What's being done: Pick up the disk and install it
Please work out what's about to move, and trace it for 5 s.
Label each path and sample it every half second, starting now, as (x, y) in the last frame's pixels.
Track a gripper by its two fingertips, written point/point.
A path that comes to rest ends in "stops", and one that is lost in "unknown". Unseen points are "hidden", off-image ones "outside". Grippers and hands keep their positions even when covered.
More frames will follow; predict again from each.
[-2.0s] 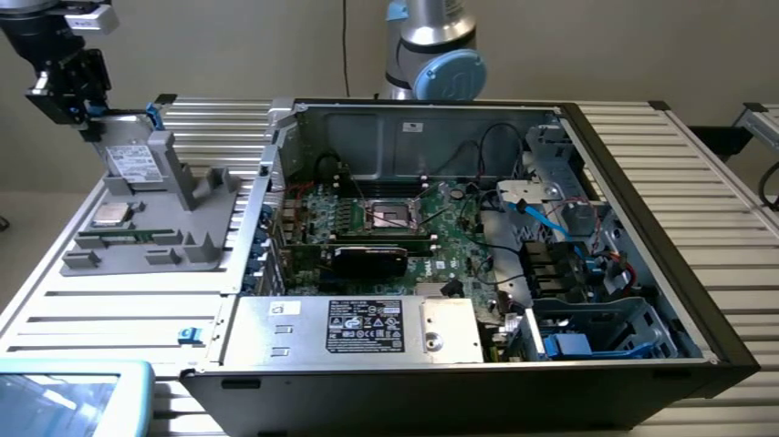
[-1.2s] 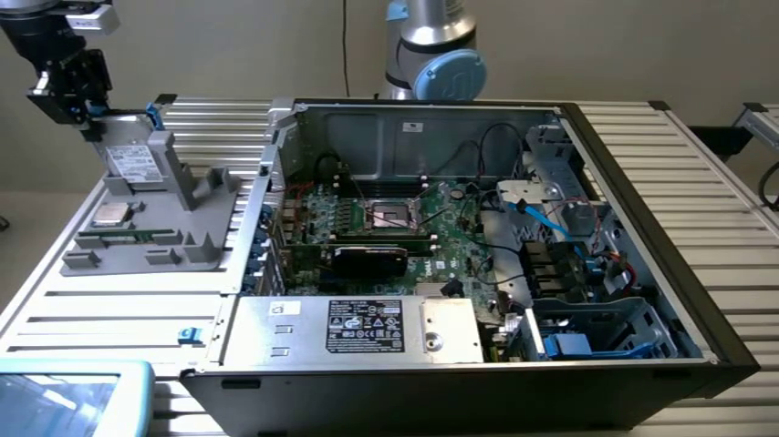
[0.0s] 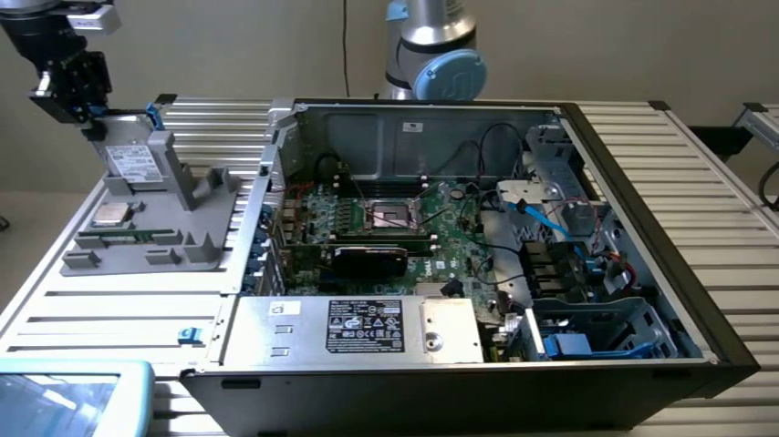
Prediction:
gripper: (100, 145)/(110, 132) (101, 145)/(111, 133) (102, 144)/(111, 134) (102, 144)/(110, 134) (102, 144)/(110, 134) (102, 142)/(110, 132) (100, 138)/(109, 128) (98, 134)/(107, 124) (96, 129)/(105, 119) stops

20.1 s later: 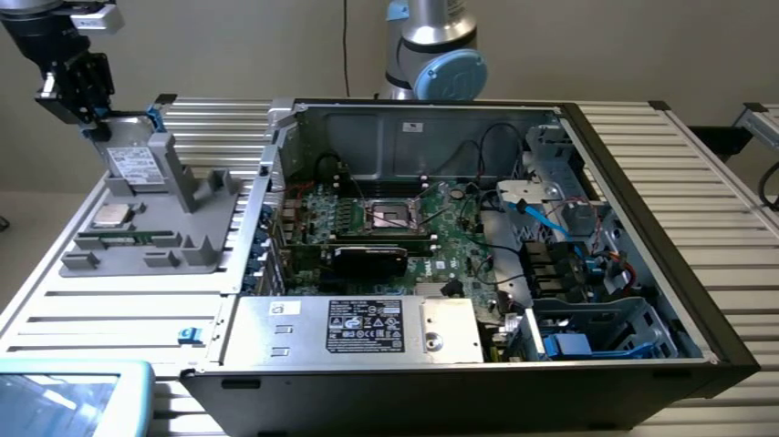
hard disk in blue caddy: (133, 153) (131, 149) (130, 146) (128, 142) (125, 133) (120, 121) (115, 108) (111, 98) (108, 84) (111, 69) (119, 53)
gripper: (106, 145)/(114, 135) (104, 142)/(112, 131) (103, 138)/(111, 127) (99, 131)/(108, 121) (94, 123)/(103, 112) (88, 111)/(97, 101) (81, 97)/(90, 87) (75, 87)/(85, 77) (69, 72)/(80, 62) (72, 55)/(83, 45) (82, 37)/(93, 29)

